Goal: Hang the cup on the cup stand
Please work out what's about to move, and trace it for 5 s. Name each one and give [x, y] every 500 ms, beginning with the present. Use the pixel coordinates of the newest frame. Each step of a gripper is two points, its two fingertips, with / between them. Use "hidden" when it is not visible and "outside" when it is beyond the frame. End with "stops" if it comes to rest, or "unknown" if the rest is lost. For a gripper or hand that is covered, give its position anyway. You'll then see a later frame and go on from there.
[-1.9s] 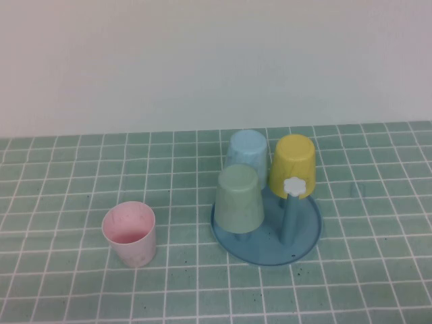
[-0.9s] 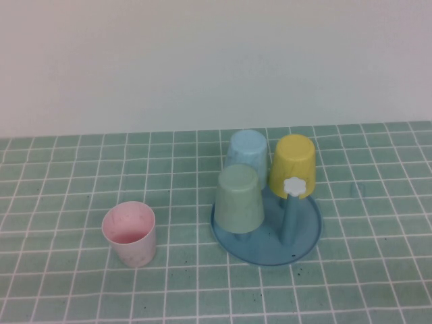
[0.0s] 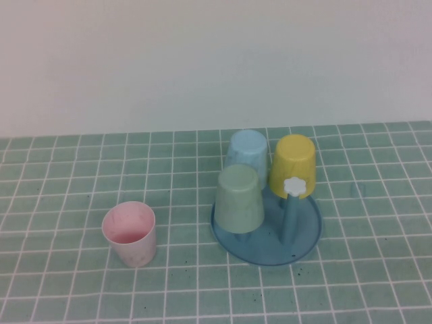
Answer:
pink cup: [130, 234] [130, 234] [130, 234] [130, 234] [130, 234] [130, 234] [126, 206] [261, 243] [369, 267] [416, 276] [420, 275]
robot's left gripper: outside outside [25, 172]/[34, 172] [94, 186]/[119, 188] [106, 200]/[130, 207] [123, 223]/[124, 223] [120, 194]/[120, 194] [251, 189]/[251, 189] [392, 252]/[392, 252] [428, 274]/[429, 274] outside

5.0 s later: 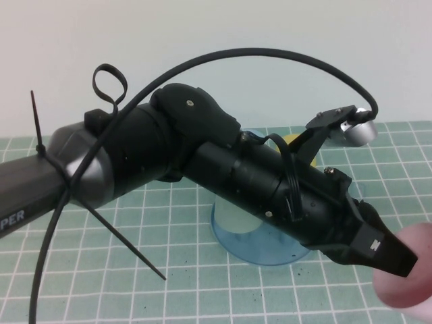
pink cup: [420, 275] [416, 271] [414, 265] [406, 253] [406, 252] [406, 252] [407, 248] [418, 235] [416, 211] [407, 178] [398, 145]
robot's left gripper: outside [370, 235]/[385, 239] [393, 234]/[408, 242] [416, 258]/outside [429, 248]/outside [427, 254]/outside outside outside outside [423, 171]/[423, 171] [422, 116]/[422, 116]
robot's right gripper: outside outside outside [426, 302]/outside [426, 300]/outside [426, 300]/outside [425, 295]/outside [431, 287]/outside outside outside outside

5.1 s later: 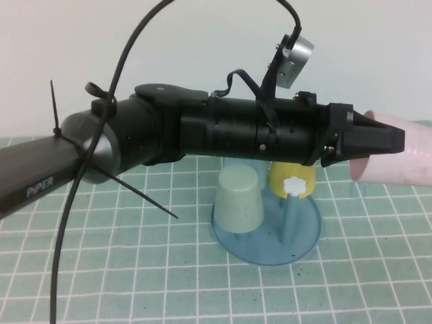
pink cup: [397, 148] [397, 142] hidden hidden hidden hidden hidden hidden hidden [352, 131] [318, 155]
robot's left gripper: [418, 122]/[419, 122] [422, 112]/[422, 112] outside outside outside outside outside outside [391, 82]/[391, 82] [148, 13]/[148, 13] [30, 114]/[30, 114]
robot's right gripper: outside outside outside outside outside outside outside outside outside [371, 87]/[394, 94] [292, 148]/[324, 133]

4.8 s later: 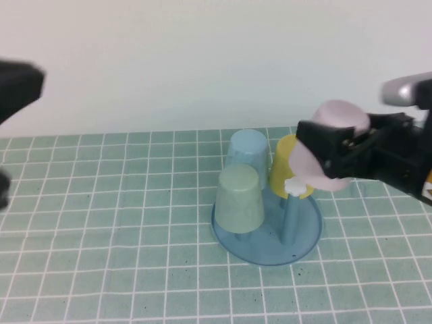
pink cup: [328, 145] [304, 171] [299, 184] [295, 193] [291, 201] stops
robot's left gripper: [53, 78]/[54, 78] outside outside outside outside stops
robot's right gripper: [309, 127]/[342, 118] [279, 162]/[309, 145] [271, 178]/[298, 159] [267, 197]/[293, 175] [267, 194]/[297, 170] [326, 85]/[351, 66] outside outside outside outside outside

